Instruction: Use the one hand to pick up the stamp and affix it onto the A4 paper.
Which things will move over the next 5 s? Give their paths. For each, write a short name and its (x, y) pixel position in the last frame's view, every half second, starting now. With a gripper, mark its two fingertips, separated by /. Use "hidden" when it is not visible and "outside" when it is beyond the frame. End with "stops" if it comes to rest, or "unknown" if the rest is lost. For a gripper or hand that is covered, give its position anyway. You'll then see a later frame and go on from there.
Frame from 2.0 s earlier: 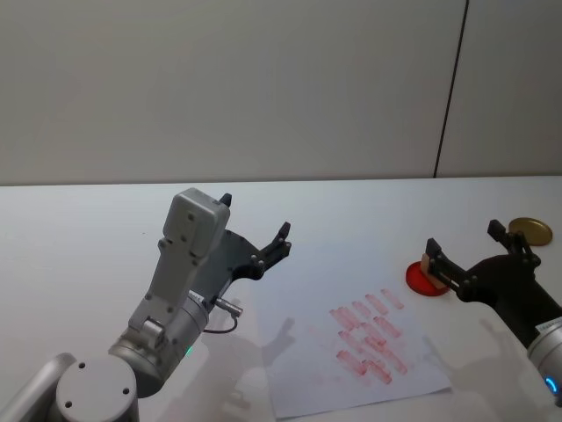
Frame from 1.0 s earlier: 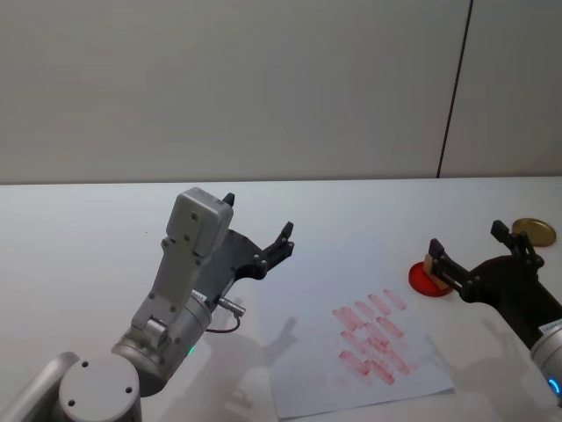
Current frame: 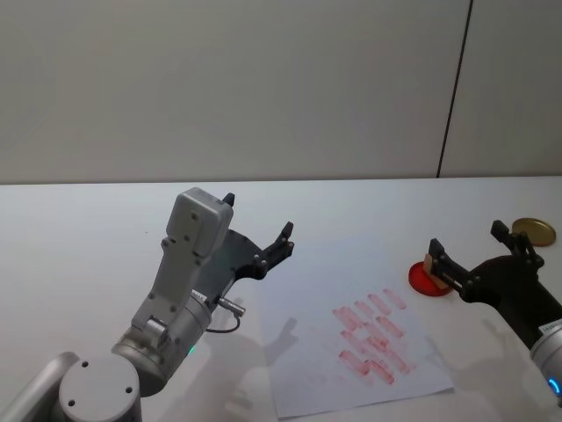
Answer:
wooden stamp: (438, 270) (438, 270) (438, 270) (438, 270) (438, 270) (438, 269) (442, 271) (445, 268) (440, 236) (415, 218) (379, 238)
robot's right gripper: (430, 245)/(488, 226) (436, 243)/(494, 225) (443, 237)/(500, 222) (431, 241)/(484, 228) (417, 250)/(456, 240) (422, 258)/(437, 254) (428, 264)/(439, 261) (432, 265)/(443, 262) (427, 224)/(438, 220) (401, 197)/(412, 193) (364, 228)/(374, 223)

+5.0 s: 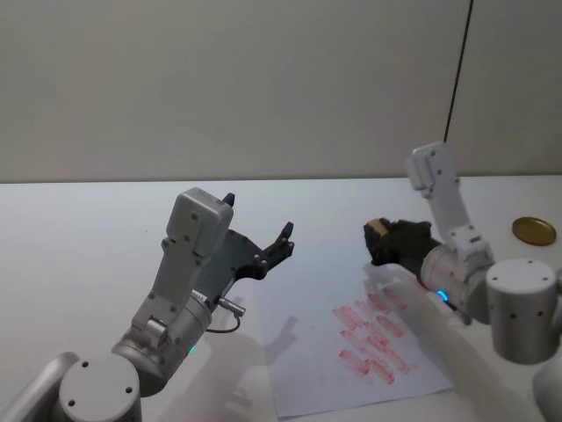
wooden stamp: (379, 238) (353, 258) (349, 266) (350, 272) (353, 269) (352, 251) (366, 193) (405, 189) (431, 212) (435, 240) (435, 253)
robot's right gripper: (364, 228)/(374, 223) (342, 250)/(351, 245) (337, 262)/(347, 257) (338, 270)/(348, 265) (339, 269)/(349, 264) (336, 241)/(346, 236) (346, 176)/(357, 171) (395, 171)/(407, 167) (419, 205)/(430, 201) (422, 234)/(432, 230) (425, 249)/(436, 245)

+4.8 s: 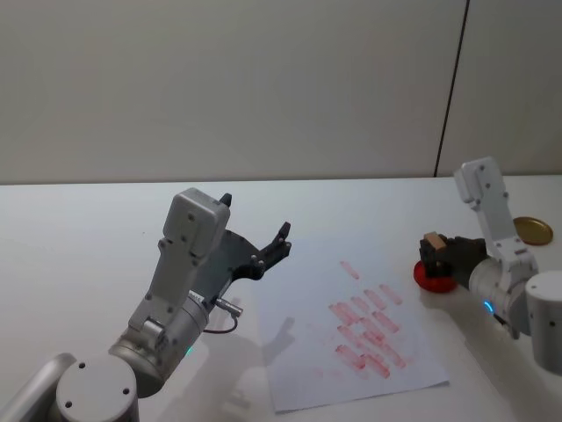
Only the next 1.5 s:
wooden stamp: (435, 251) (436, 256) (438, 261) (439, 266)
robot's right gripper: (423, 244)/(434, 240) (420, 254)/(441, 247) (409, 246)/(452, 231) (413, 216)/(465, 198)

